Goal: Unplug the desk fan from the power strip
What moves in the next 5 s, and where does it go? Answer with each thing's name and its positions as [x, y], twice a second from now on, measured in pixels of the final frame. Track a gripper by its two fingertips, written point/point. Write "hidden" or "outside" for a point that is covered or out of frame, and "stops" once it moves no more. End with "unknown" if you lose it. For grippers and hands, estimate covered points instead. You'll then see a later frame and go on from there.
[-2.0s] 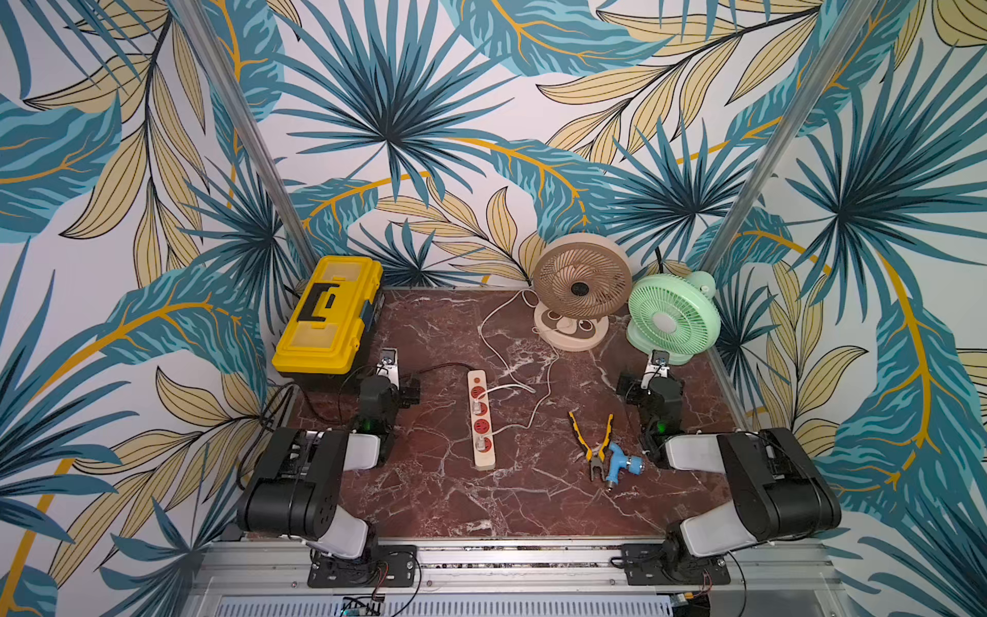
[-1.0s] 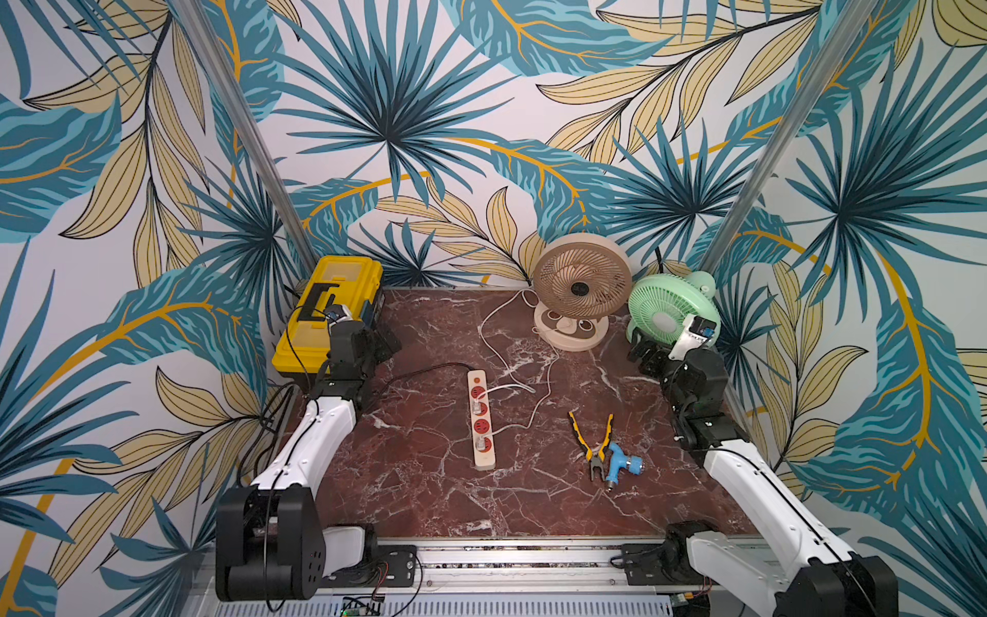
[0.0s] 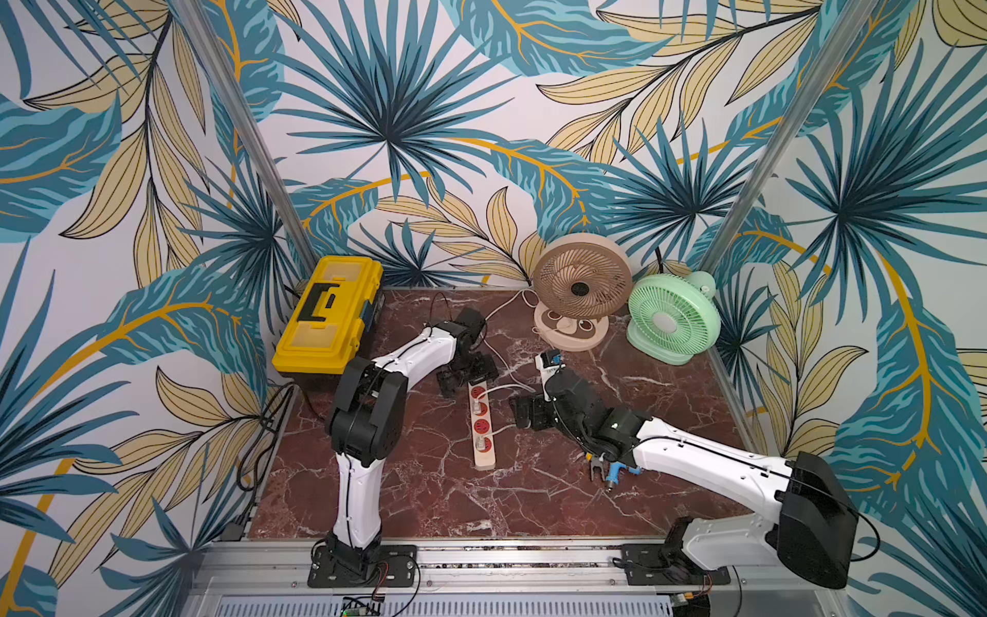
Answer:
right gripper: [523, 432]/[521, 406] [506, 446]/[500, 420] [503, 457]/[493, 432] stops

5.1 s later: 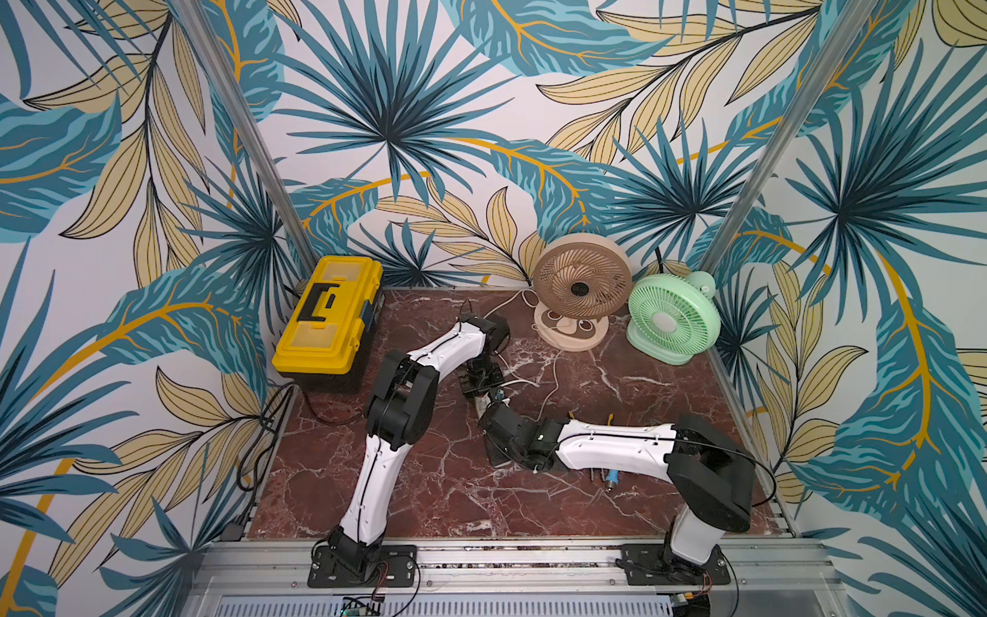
right gripper: [500, 450]/[493, 433] [498, 450]/[492, 434] [496, 449]/[490, 435] [497, 449]/[491, 435] [500, 448]/[494, 435] [500, 447]/[494, 435] [496, 446]/[492, 433] [501, 441]/[496, 429] [527, 419]/[523, 407] [565, 387]/[563, 374] [573, 376]/[571, 361]

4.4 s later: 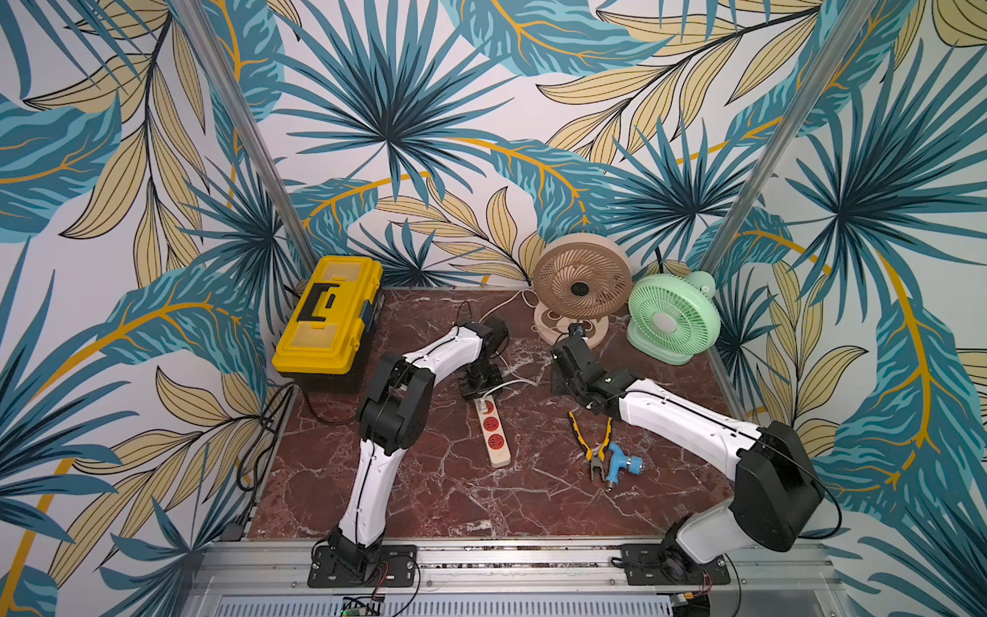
right gripper: [563, 389]/[561, 376] [571, 378]/[569, 363] [579, 367]/[578, 350] [579, 372]/[577, 350] [554, 400]/[550, 377] [505, 433]/[498, 409] [490, 428]/[483, 407] [487, 419]/[481, 401] stops

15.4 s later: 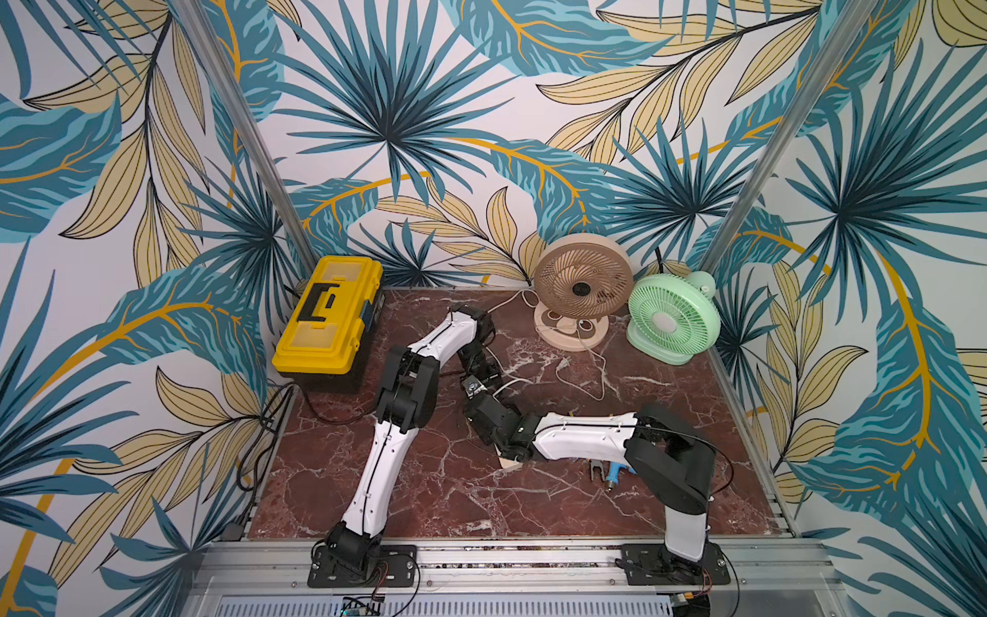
cream power strip with red sockets: [498, 421] [500, 420] [504, 420] [497, 422] [494, 418] [489, 418] [482, 416] stops
left gripper: [473, 389]/[493, 379] [474, 389]/[494, 379] [476, 389]/[496, 379] [473, 390]/[493, 381] [471, 388]/[491, 379] [464, 389]/[484, 380] [457, 390]/[477, 381] [449, 385]/[478, 375] [435, 360]/[464, 353] [391, 376]/[418, 375] [375, 397]/[400, 397]
right gripper: [492, 418]/[486, 406] [494, 420]/[488, 407] [503, 420]/[496, 407] [494, 420]/[488, 407] [487, 420]/[481, 407] [506, 386]/[501, 373] [506, 356]/[503, 344] [499, 355]/[494, 332] [538, 361]/[537, 338] [614, 403]/[631, 396] [632, 418]/[656, 418]

